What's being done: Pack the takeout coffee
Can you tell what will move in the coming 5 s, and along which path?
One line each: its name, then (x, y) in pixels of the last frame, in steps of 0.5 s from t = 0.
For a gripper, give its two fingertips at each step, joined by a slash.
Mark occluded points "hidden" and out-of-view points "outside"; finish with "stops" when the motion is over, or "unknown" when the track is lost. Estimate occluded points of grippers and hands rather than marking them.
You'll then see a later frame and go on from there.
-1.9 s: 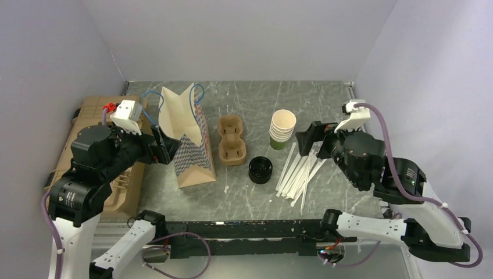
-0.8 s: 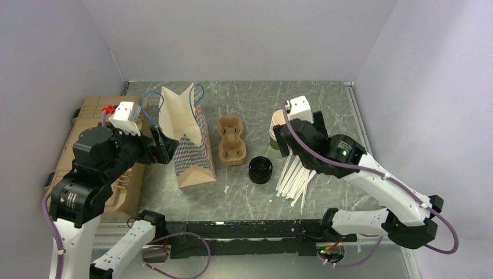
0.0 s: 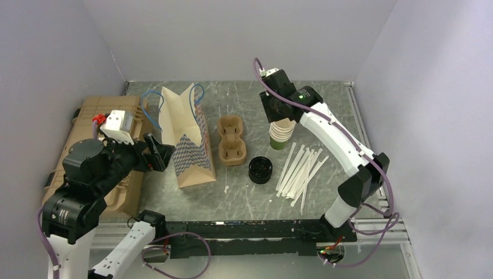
paper coffee cup: (283, 123) (283, 123) (283, 124) (283, 125) (283, 119) hidden (257, 140) hidden (244, 186) (239, 191) hidden
robot's left gripper: (149, 143)/(174, 146) (149, 144)/(174, 147) (149, 144)/(174, 147) (149, 144)/(174, 147) (149, 144)/(174, 147) (151, 145)/(175, 148) (150, 147)/(175, 150) (148, 150)/(173, 150) (147, 152)/(172, 153) stops
robot's right gripper: (271, 117)/(279, 114) (270, 120)/(276, 118) (273, 124)/(277, 123) (275, 123)/(276, 123) (278, 112)/(278, 112) (277, 99)/(278, 99) (264, 123)/(264, 123) (246, 181)/(246, 180) (238, 197)/(238, 196) (233, 201)/(233, 201) (232, 204)/(236, 198)

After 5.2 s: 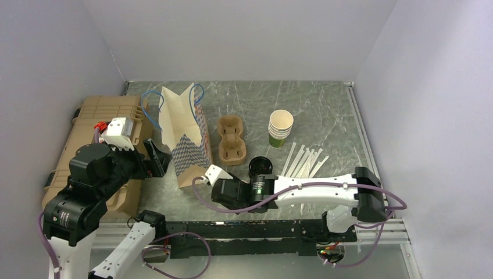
black cup lid: (260, 169) hidden (260, 169) (260, 169) (260, 169) (260, 169) (260, 167) (260, 162) (259, 153) (244, 151) (224, 149)
robot's left gripper: (145, 155)/(170, 155) (144, 155)/(170, 155) (144, 155)/(170, 155) (144, 155)/(170, 155) (145, 155)/(170, 155) (145, 155)/(170, 155) (145, 155)/(170, 155) (146, 154)/(171, 154) (158, 154)/(181, 155) (183, 155)/(196, 156) (191, 141)/(194, 146)
robot's right gripper: (232, 202)/(238, 191) (243, 174)/(252, 165) (248, 169)/(257, 163) (246, 171)/(254, 166) (250, 172)/(254, 169) (250, 172)/(252, 171) (253, 171)/(254, 170) (254, 166)/(255, 165) (253, 161)/(255, 160) (243, 158)/(243, 157) (223, 147)/(223, 145)

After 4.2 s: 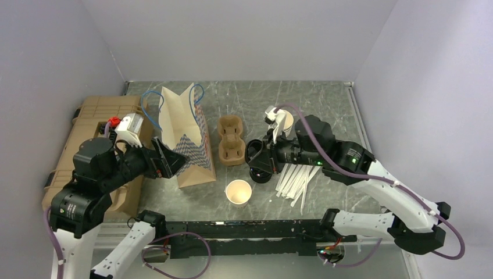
black cup lid: (255, 152) (235, 150) (215, 148) (199, 145) (195, 145) (193, 145) (193, 146) (193, 146) (195, 148) (198, 144) (202, 143)
robot's left gripper: (170, 155)/(189, 157) (187, 150)/(195, 153) (194, 138)/(193, 144) (194, 138)/(190, 148) (194, 139)/(189, 150) (194, 140)/(189, 152) (194, 141)/(189, 151) (194, 142)/(190, 150) (193, 144)/(191, 152) (191, 143)/(197, 147) (193, 145)/(202, 144)
robot's right gripper: (250, 162)/(251, 161) (235, 150)/(236, 149) (213, 150)/(213, 149) (202, 153)/(201, 151) (199, 153)/(198, 151) (195, 153)/(194, 151) (195, 153)/(194, 151) (195, 154)/(195, 152) (226, 156)/(225, 140) (261, 148)/(274, 138) (269, 161)/(285, 152)

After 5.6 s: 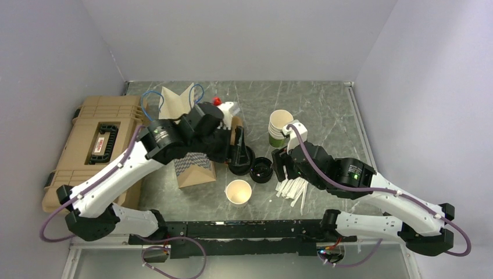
black cup lid: (241, 161) (239, 187) (237, 193) stops
robot's left gripper: (231, 158)/(248, 161) (230, 180)/(249, 187) (227, 187)/(246, 193) (228, 185)/(246, 189) (228, 188)/(246, 192) stops
robot's right gripper: (273, 165)/(289, 156) (281, 169)/(298, 161) (284, 169)/(301, 162) (285, 170)/(302, 163) (284, 170)/(301, 163) (284, 170)/(301, 163) (284, 171)/(301, 164) (282, 174)/(298, 166) (271, 188)/(280, 184) (266, 188)/(272, 185) (266, 188)/(273, 185)

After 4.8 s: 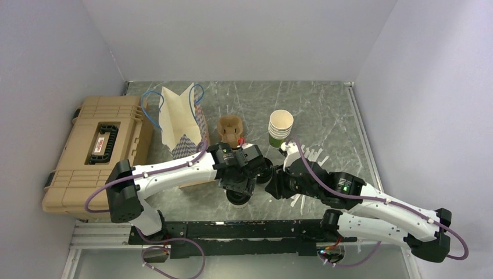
robot's left gripper: (230, 189)/(247, 194) (230, 189)/(248, 194) (230, 189)/(248, 194) (230, 189)/(248, 193) (226, 187)/(249, 194) (226, 185)/(250, 191) (213, 188)/(233, 191) (209, 191)/(227, 194) (209, 190)/(226, 192) (212, 188)/(229, 190) (215, 190)/(230, 192)
robot's right gripper: (266, 188)/(273, 185) (266, 188)/(273, 185) (265, 188)/(273, 185) (266, 188)/(274, 184) (266, 188)/(274, 184) (265, 188)/(273, 184) (257, 186)/(264, 183) (245, 186)/(252, 183) stops

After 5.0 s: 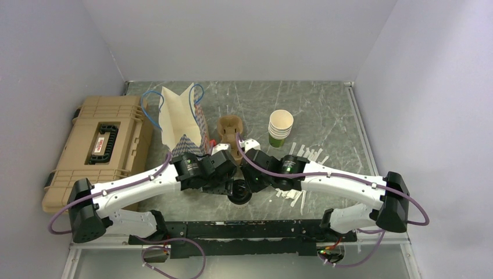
robot's left gripper: (215, 190)/(231, 192) (216, 191)/(231, 192) (217, 191)/(232, 192) (216, 194)/(230, 195) (213, 196)/(228, 197) (215, 195)/(229, 195) (215, 194)/(230, 195) (216, 188)/(233, 189) (225, 178)/(243, 180) (223, 185)/(240, 187) (216, 187)/(234, 188)
robot's right gripper: (246, 185)/(249, 184) (248, 185)/(249, 185) (249, 188)/(250, 187) (242, 187)/(243, 187) (240, 187)/(241, 187) (251, 190)/(256, 188) (255, 197)/(260, 195) (257, 209)/(261, 208) (249, 211)/(250, 210) (248, 205)/(249, 205) (249, 202)/(251, 201)

